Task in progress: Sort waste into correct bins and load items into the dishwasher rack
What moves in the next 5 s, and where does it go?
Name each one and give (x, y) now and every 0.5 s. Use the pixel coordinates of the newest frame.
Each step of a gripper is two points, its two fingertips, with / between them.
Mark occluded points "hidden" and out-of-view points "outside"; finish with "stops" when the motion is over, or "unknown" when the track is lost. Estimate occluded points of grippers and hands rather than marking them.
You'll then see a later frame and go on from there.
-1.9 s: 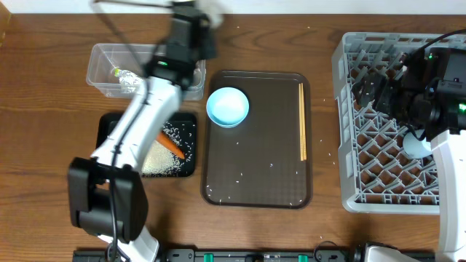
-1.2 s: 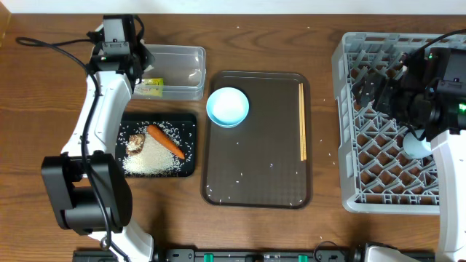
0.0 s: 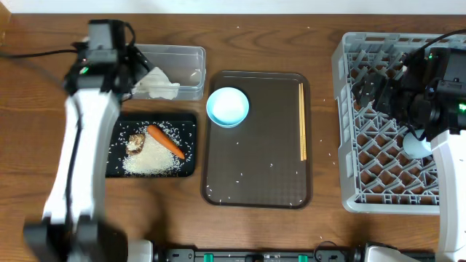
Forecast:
robot's left gripper: (110, 84)/(137, 61) (84, 116)/(118, 85) (86, 125)/(121, 94) stops
robot's right gripper: (355, 89)/(389, 102) (355, 89)/(389, 102) (355, 89)/(389, 102) (355, 89)/(389, 102) (354, 85)/(386, 101) (273, 68)/(303, 73) (213, 90)/(248, 75) (208, 117)/(234, 96) (211, 129)/(226, 113) (215, 133)/(230, 117) (208, 114)/(236, 96)

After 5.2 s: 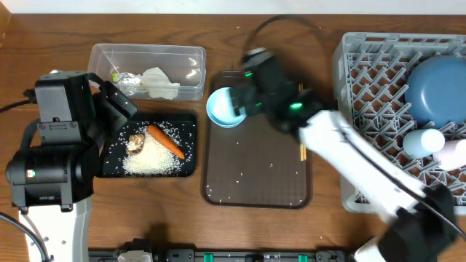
wooden chopstick: (301, 122) (301, 122) (301, 122) (300, 121) (294, 121) (292, 120) (293, 112) (329, 83) (364, 68) (369, 76) (355, 90)
robot's right gripper: (236, 92)/(272, 82) (277, 106)/(305, 108) (278, 122)/(304, 125) (276, 120)/(301, 125) (270, 122)/(294, 126) (284, 127)/(293, 129) (289, 127)/(289, 127) (324, 88)/(324, 88) (379, 79)/(379, 79) (366, 84)/(366, 84) (350, 85)/(373, 86)

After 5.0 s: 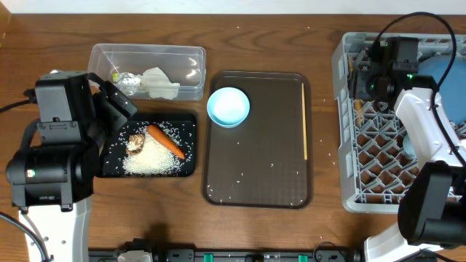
wooden chopstick: (304, 121) (304, 121) (304, 121) (304, 121) (303, 121) (300, 121) (292, 119) (306, 105) (374, 63) (367, 76) (355, 91)
robot's right gripper: (350, 85)/(373, 86) (314, 84)/(338, 82) (273, 111)/(297, 111) (280, 120)/(302, 122) (283, 120)/(305, 122) (282, 122)/(300, 123) (289, 122)/(289, 122) (298, 103)/(298, 103) (379, 71)/(379, 71) (367, 81)/(367, 81) (347, 80)/(379, 83)

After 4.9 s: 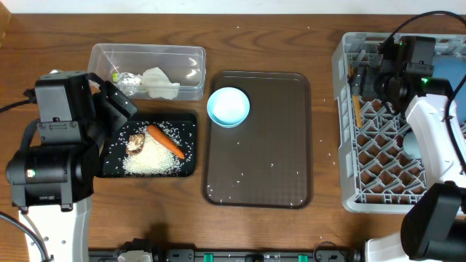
light blue bowl: (228, 107) (228, 107) (228, 107) (228, 107) (229, 108) (240, 111) (248, 113) (262, 102) (318, 79) (376, 83) (385, 88)
robot's right gripper: (350, 80)/(382, 83) (321, 73)/(350, 71) (233, 96)/(259, 80) (211, 127)/(231, 108) (217, 135)/(233, 118) (228, 130)/(231, 126) (233, 126)/(233, 126) (239, 116)/(239, 116) (315, 71)/(315, 71) (372, 74)/(372, 74) (382, 79)/(382, 79)

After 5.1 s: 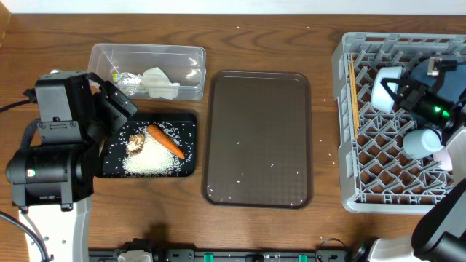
light blue bowl: (387, 89) (383, 86) (381, 90) (386, 89) (393, 94) (392, 103) (391, 109) stops
robot's right gripper: (383, 80)/(383, 80) (383, 77)/(383, 77) (378, 83)/(378, 83) (388, 84)/(388, 85) (392, 92)/(393, 97) (418, 100)/(438, 120) (374, 102)/(399, 115) (358, 132)/(386, 141) (360, 159)/(398, 171) (359, 160)/(398, 172) (366, 166)/(408, 179)

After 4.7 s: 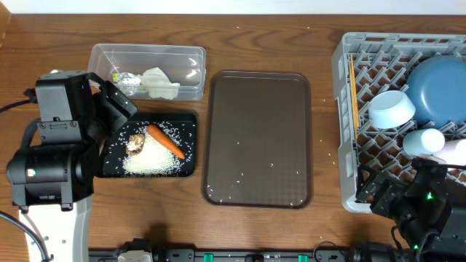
robot's left gripper: (86, 125)/(121, 94) (86, 125)/(121, 94) (86, 125)/(121, 94) (86, 125)/(121, 94) (86, 125)/(121, 94) (86, 125)/(121, 94) (87, 128)/(122, 98) (102, 135)/(138, 113) (133, 138)/(168, 133) (139, 149)/(173, 148) (135, 147)/(172, 148)
robot's right gripper: (362, 168)/(402, 182) (356, 153)/(398, 160) (340, 150)/(377, 151) (355, 145)/(395, 150) stops

